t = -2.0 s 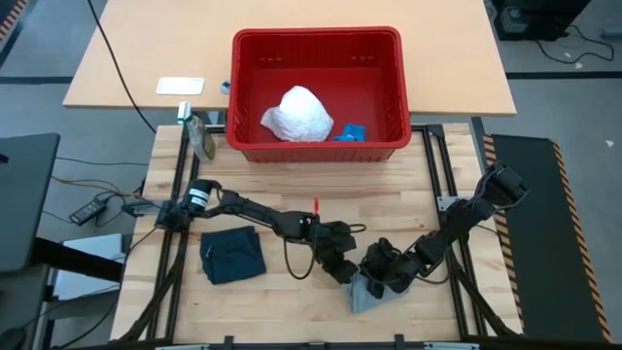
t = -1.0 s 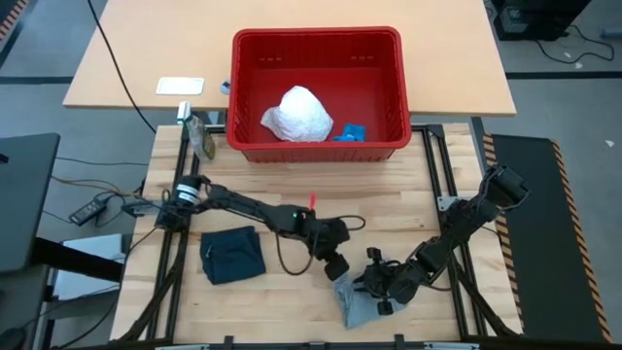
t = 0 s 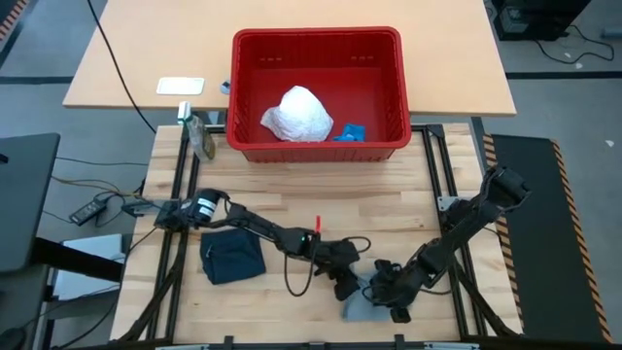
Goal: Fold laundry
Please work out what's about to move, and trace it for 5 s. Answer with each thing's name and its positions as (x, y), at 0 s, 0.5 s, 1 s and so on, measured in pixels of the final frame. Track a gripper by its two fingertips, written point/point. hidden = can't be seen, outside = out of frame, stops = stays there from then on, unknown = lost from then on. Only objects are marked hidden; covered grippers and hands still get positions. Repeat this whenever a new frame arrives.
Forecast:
white shirt: (298, 117) (298, 117) (298, 117) (298, 117) (303, 116) (309, 123) (316, 161) (323, 200) (335, 186) (324, 221) (318, 233)
folded gray shorts: (375, 296) (385, 290) (395, 284) (402, 280) stops
robot's left gripper: (357, 278)/(360, 287) (362, 251)/(366, 257) (339, 176)/(344, 181) (290, 105)/(299, 109) (291, 115)/(301, 118) (306, 98)/(307, 99) (308, 94)/(308, 97) (324, 185)/(326, 187) (332, 185)/(334, 192) (308, 238)/(307, 250) (284, 247)/(284, 266)
robot's right gripper: (377, 306)/(375, 299) (409, 297)/(408, 291) (386, 262)/(386, 256) (362, 188)/(366, 184) (358, 152)/(367, 147) (360, 144)/(368, 142) (353, 165)/(357, 161) (372, 170)/(378, 166) (377, 181)/(382, 178) (373, 185)/(378, 183) (354, 226)/(359, 223)

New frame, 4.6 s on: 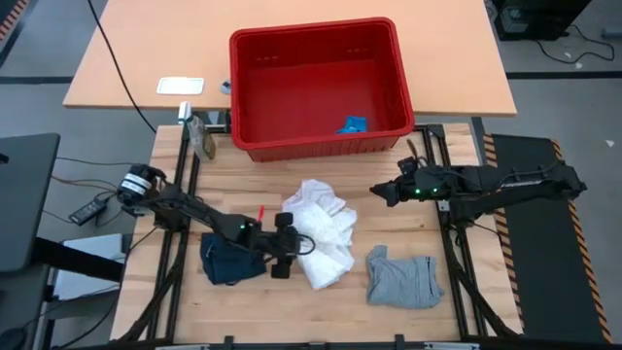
white shirt: (321, 232) (317, 234) (313, 235) (310, 234) (304, 231) (297, 227) (296, 226) (307, 239) (310, 241) stops
folded gray shorts: (402, 280) (402, 280) (402, 280) (402, 280) (402, 280) (402, 280) (402, 280) (402, 280) (402, 280) (408, 285) (419, 293)
robot's left gripper: (303, 240)/(303, 255) (287, 248)/(286, 268) (291, 230)/(295, 250) (296, 208)/(305, 222) (259, 194)/(272, 199) (289, 193)/(296, 201) (298, 205)/(306, 210) (306, 200)/(313, 205) (310, 227)/(309, 237) (310, 249)/(311, 257) (317, 264)/(313, 278)
robot's right gripper: (370, 189)/(375, 187) (347, 235)/(352, 231) (326, 240)/(330, 236) (318, 221)/(322, 216) (326, 236)/(329, 230) (316, 228)/(319, 223) (319, 242)/(322, 238) (334, 269)/(337, 266) (362, 275)/(364, 272) (403, 293)/(404, 290) (368, 259)/(369, 256)

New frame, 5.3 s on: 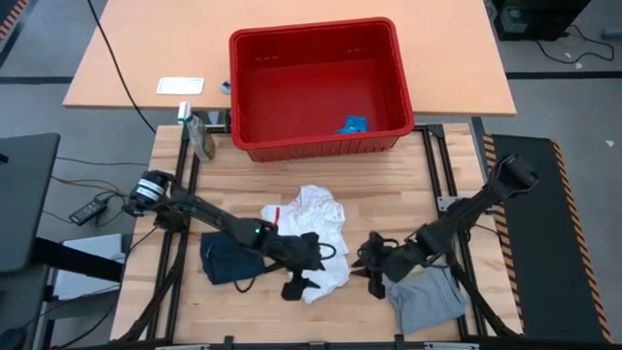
white shirt: (311, 241) (311, 240) (311, 239) (311, 238) (304, 236) (295, 236) (306, 234) (345, 234) (350, 233) (349, 233) (344, 231)
robot's left gripper: (325, 269)/(320, 286) (317, 269)/(317, 286) (309, 254)/(316, 266) (313, 245)/(315, 248) (274, 249)/(274, 249) (269, 266)/(269, 267) (277, 252)/(277, 252) (317, 238)/(317, 238) (318, 235)/(319, 235) (320, 237)/(320, 237) (310, 227)/(311, 227)
robot's right gripper: (351, 273)/(352, 266) (338, 290)/(339, 280) (309, 242)/(309, 242) (308, 242)/(308, 239) (322, 256)/(324, 251) (308, 229)/(310, 225) (329, 242)/(329, 241) (363, 252)/(364, 251) (368, 250)/(369, 235) (370, 250)/(370, 249) (337, 196)/(337, 196)

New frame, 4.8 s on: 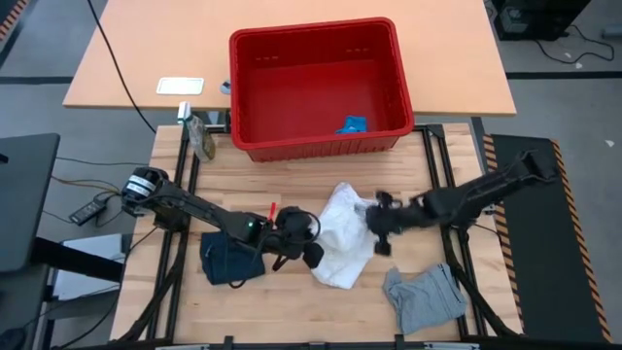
white shirt: (348, 233) (337, 228) (330, 226) (330, 227) (330, 228) (333, 230) (339, 239) (321, 229) (314, 226) (318, 230) (325, 236)
robot's left gripper: (321, 233)/(321, 233) (277, 220)/(278, 221) (254, 232)/(263, 232) (313, 231)/(318, 237) (281, 200)/(287, 204) (280, 193)/(285, 197) (312, 231)/(315, 237) (273, 220)/(278, 225) (284, 224)/(289, 228) (280, 220)/(283, 224) (281, 220)/(282, 220)
robot's right gripper: (362, 227)/(362, 227) (316, 188)/(318, 184) (325, 203)/(331, 197) (338, 239)/(343, 233) (354, 249)/(360, 243) (363, 262)/(367, 256) (360, 254)/(364, 249) (345, 261)/(353, 251) (318, 263)/(321, 248) (353, 261)/(354, 260) (389, 276)/(390, 271)

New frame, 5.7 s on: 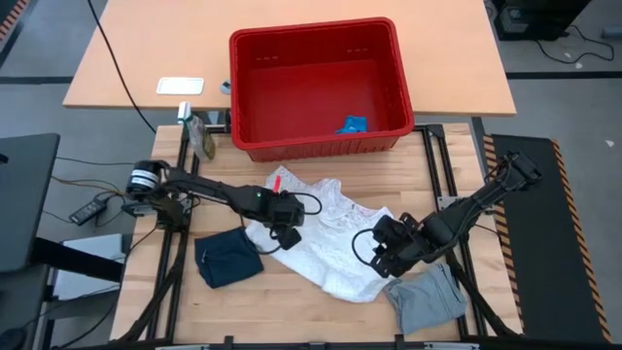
robot's left gripper: (286, 222)/(287, 223) (294, 220)/(295, 221) (288, 207)/(294, 218) (274, 200)/(279, 212) (295, 199)/(292, 212) (299, 191)/(300, 204) (296, 185)/(299, 198) (306, 202)/(307, 203) (300, 195)/(300, 195) (294, 200)/(294, 200) (289, 189)/(294, 197)
robot's right gripper: (375, 250)/(382, 240) (376, 246)/(381, 241) (375, 229)/(383, 219) (362, 230)/(368, 223) (361, 232)/(370, 229) (367, 232)/(375, 230) (371, 239)/(378, 236) (384, 257)/(390, 252) (394, 267)/(400, 260) (395, 266)/(395, 265) (397, 262)/(398, 262)

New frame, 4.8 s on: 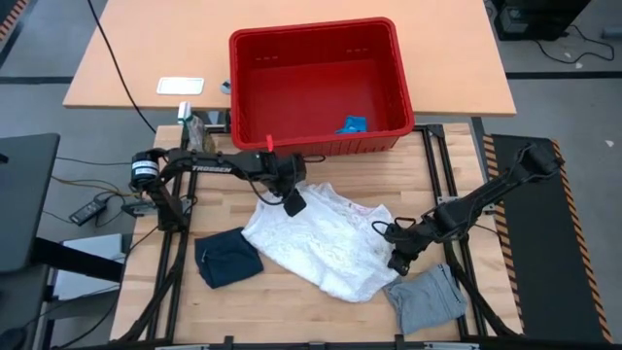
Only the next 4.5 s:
white shirt: (322, 238) (324, 237) (324, 236) (326, 225) (336, 188) (351, 137) (340, 170) (344, 230) (350, 245) (349, 231)
robot's left gripper: (295, 194)/(297, 199) (286, 179)/(293, 188) (289, 176)/(297, 186) (289, 178)/(289, 179) (248, 143)/(248, 143) (238, 83)/(238, 83) (239, 152)/(239, 152) (261, 277)/(261, 277) (273, 272)/(273, 272) (269, 198)/(269, 198)
robot's right gripper: (390, 267)/(390, 267) (403, 246)/(403, 246) (399, 242)/(399, 242) (390, 221)/(390, 221) (411, 166)/(411, 166) (457, 83)/(457, 82) (433, 157)/(433, 157) (446, 272)/(446, 272) (438, 278)/(438, 277) (429, 204)/(429, 204)

